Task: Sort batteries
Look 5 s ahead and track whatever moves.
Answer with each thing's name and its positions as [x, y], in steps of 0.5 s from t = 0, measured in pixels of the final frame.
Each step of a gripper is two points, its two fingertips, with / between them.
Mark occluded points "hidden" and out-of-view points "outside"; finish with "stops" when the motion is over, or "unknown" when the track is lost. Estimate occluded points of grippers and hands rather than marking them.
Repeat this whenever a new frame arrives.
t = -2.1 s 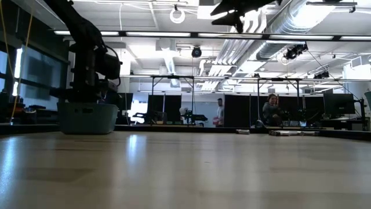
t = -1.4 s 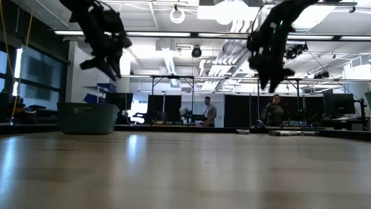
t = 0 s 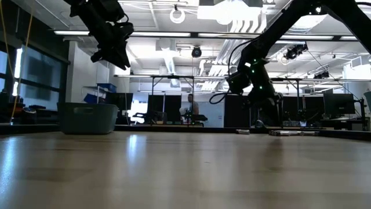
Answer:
dark cylindrical battery: [284, 133] [284, 133] [245, 108] [202, 70] [175, 9] [174, 14] [175, 15] [187, 14] hidden hidden hidden
robot's left gripper: [126, 70]/[129, 68] [126, 70]/[129, 68] [126, 70]/[129, 68] [152, 55]/[154, 51] [175, 26]/[175, 15] [177, 19]/[177, 14] [177, 17]/[177, 16] [177, 19]/[177, 14] [171, 45]/[172, 36] stops
robot's right gripper: [279, 125]/[282, 123] [283, 135]/[283, 131] [283, 137]/[283, 137] [190, 50]/[190, 50] [178, 3]/[178, 4] [176, 9]/[176, 10] [174, 6]/[176, 13] [177, 7]/[177, 8] [257, 27]/[257, 28] outside outside

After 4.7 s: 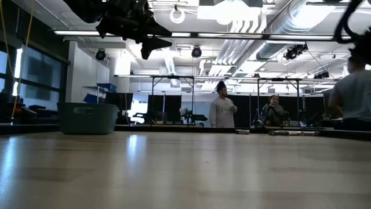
dark cylindrical battery: [294, 133] [294, 133] [294, 133] [294, 133] [294, 133] [294, 133] [294, 133] [300, 133] [317, 135] [335, 136] [352, 137]
copper and black battery: [286, 133] [286, 133] [286, 133] [286, 133] [286, 133] [286, 133] [286, 133] [291, 133] [305, 134] [316, 135] [324, 135]
robot's right gripper: outside outside outside outside [254, 70]/[262, 76] [269, 115]/[277, 117] [284, 127]/[284, 124] [287, 131]/[286, 127] [289, 128]/[286, 125] [282, 126]/[281, 124] [288, 106]/[289, 107]

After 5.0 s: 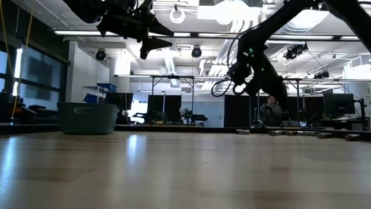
dark cylindrical battery: [352, 137] [354, 137] [355, 138] [341, 131] [277, 102] hidden hidden hidden hidden hidden hidden
robot's right gripper: [288, 106]/[289, 107] [345, 122]/[340, 121] outside/[359, 133] [352, 140]/[351, 140] [279, 82]/[279, 83] outside outside outside outside outside [290, 54]/[296, 60]

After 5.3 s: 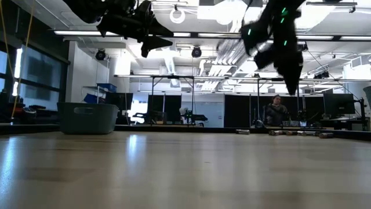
copper and black battery: [326, 135] [326, 135] [326, 135] [308, 135] [225, 98] [173, 25] [162, 9] [161, 11] [162, 12] [149, 32] [90, 91]
robot's left gripper: [173, 44]/[174, 36] [173, 44]/[174, 36] [173, 44]/[174, 36] [173, 44]/[174, 36] [166, 37]/[167, 28] [151, 23]/[150, 13] [158, 23]/[158, 14] [164, 19]/[164, 10] [165, 14]/[165, 12] [151, 37]/[151, 35] [81, 100]/[84, 99]
robot's right gripper: [294, 95]/[293, 95] [313, 122]/[303, 119] [342, 136]/[326, 132] [326, 139]/[325, 139] [220, 101]/[220, 101] [168, 9]/[168, 10] [163, 2]/[163, 4] [162, 8]/[162, 9] [162, 8]/[162, 9] outside/[174, 8] [191, 13]/[194, 21]

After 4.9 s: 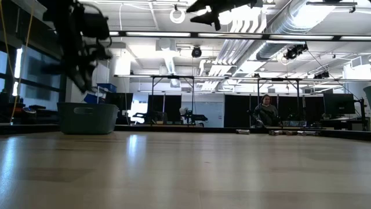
robot's left gripper: [87, 92]/[90, 91] [75, 121]/[78, 120] [79, 127]/[86, 127] [89, 108]/[99, 105] [122, 79]/[129, 75] [125, 78]/[132, 74] [125, 78]/[132, 74] [125, 78]/[132, 74] [125, 78]/[132, 74] [125, 78]/[132, 74] [128, 77]/[135, 72]
robot's right gripper: [187, 10]/[190, 18] [206, 14]/[208, 21] [210, 16]/[212, 23] [236, 62]/[241, 68] [277, 108]/[276, 107] [291, 128]/[287, 125] [290, 129]/[286, 126] [278, 120]/[277, 118] [288, 77]/[293, 85] [298, 129]/[298, 126] [290, 135]/[290, 132]

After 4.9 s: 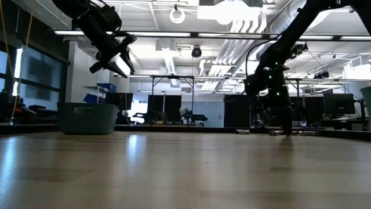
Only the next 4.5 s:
teal plastic bin: [368, 103] [366, 109] [362, 116] [362, 117] stops
robot's right gripper: [289, 135]/[289, 131] [288, 132]/[288, 129] [280, 130]/[281, 127] [278, 129]/[279, 127] [269, 97]/[273, 100] [331, 73]/[332, 85] outside/[365, 112] outside outside outside

